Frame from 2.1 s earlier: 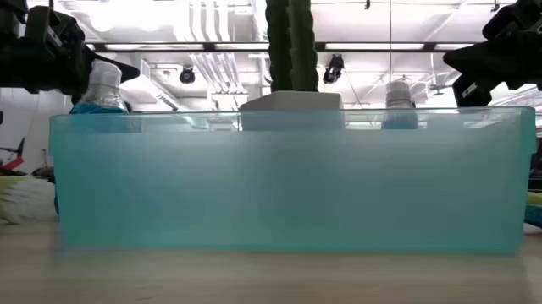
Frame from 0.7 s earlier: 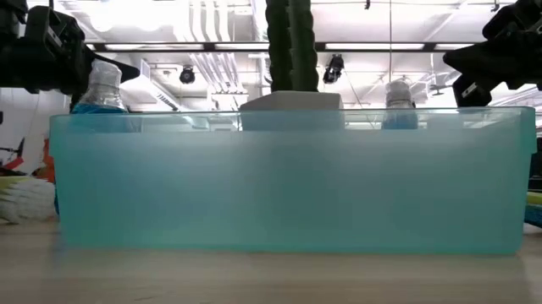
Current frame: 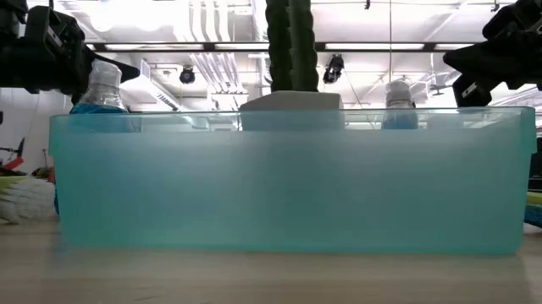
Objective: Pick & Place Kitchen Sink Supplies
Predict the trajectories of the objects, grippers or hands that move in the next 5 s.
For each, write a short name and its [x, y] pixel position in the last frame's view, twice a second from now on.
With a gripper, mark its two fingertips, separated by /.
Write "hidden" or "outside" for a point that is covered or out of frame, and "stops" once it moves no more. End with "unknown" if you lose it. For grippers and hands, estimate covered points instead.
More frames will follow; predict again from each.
small bottle of blue liquid: [401, 149] [401, 149] [401, 149] [401, 149] [401, 149] [401, 149] [401, 149] [402, 148] [401, 144] [386, 119] [371, 93]
robot's right gripper: [444, 60]/[444, 60] [442, 45]/[442, 45] [433, 19]/[433, 19] outside/[414, 18] [380, 29]/[403, 62] [370, 56]/[400, 73] [380, 82]/[412, 94] [389, 95]/[414, 103] [394, 96]/[406, 99] [379, 65]/[390, 70] [362, 43]/[372, 49]

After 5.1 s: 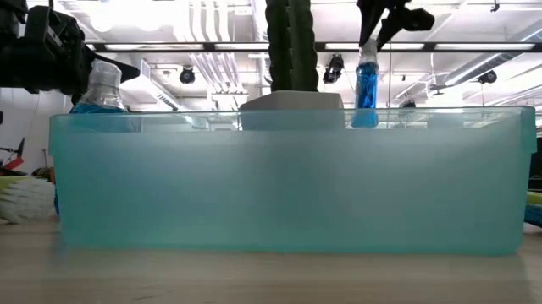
small bottle of blue liquid: [367, 86] [373, 113] [372, 137] [374, 141] [377, 145] [381, 146] stops
robot's right gripper: [364, 51]/[373, 55] [369, 89]/[377, 92] [365, 114]/[373, 117] [365, 125]/[373, 127] [371, 122]/[379, 125] [374, 124]/[382, 128] [374, 129]/[382, 132] [377, 126]/[386, 129] [376, 132]/[385, 135] [373, 122]/[385, 126] [373, 102]/[380, 107]

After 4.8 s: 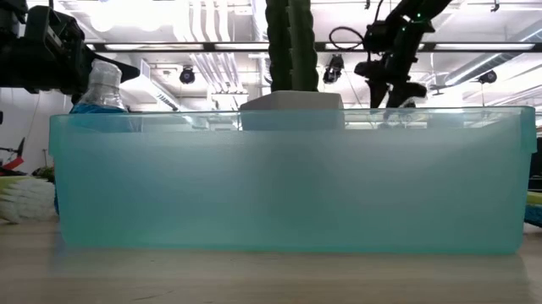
robot's right gripper: [372, 112]/[383, 116] [351, 84]/[357, 92] [294, 82]/[305, 92] [259, 90]/[278, 105] [259, 109]/[279, 122] [257, 121]/[275, 131] [261, 124]/[272, 130] [263, 124]/[271, 129] [264, 111]/[272, 115] [277, 77]/[283, 82] [315, 55]/[322, 60]

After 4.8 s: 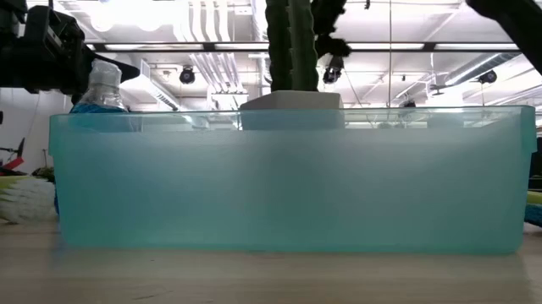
robot's right gripper: [302, 62]/[308, 67] [326, 51]/[333, 56] [340, 52]/[343, 54] [345, 58]/[346, 59] [344, 64]/[347, 66] [343, 72]/[354, 79] [336, 106]/[348, 111] [339, 138]/[351, 143] [339, 154]/[354, 158] [342, 169]/[356, 171] [345, 187]/[359, 187]

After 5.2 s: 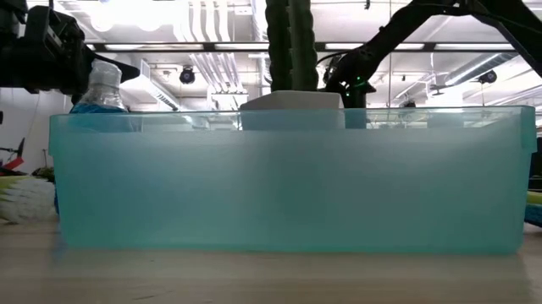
robot's right gripper: [344, 187]/[358, 187] [348, 185]/[354, 185] [340, 153]/[346, 154] [330, 130]/[336, 132] [333, 130]/[338, 133] [335, 138]/[341, 140] [334, 147]/[340, 150] [347, 147]/[357, 152] [352, 132]/[362, 140] [352, 72]/[357, 88] [365, 31]/[371, 52]

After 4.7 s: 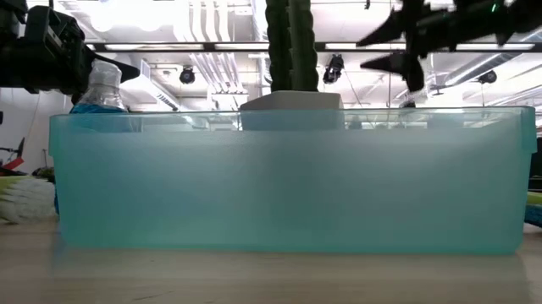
blue sponge: [534, 216] [534, 216] [534, 216] [534, 216] [534, 216] [534, 215] hidden hidden [531, 71] [487, 42] [361, 36]
robot's right gripper: [355, 46]/[359, 64] [373, 16]/[379, 41] outside outside outside outside outside outside outside [516, 12]/[516, 12] [364, 10]/[364, 10]

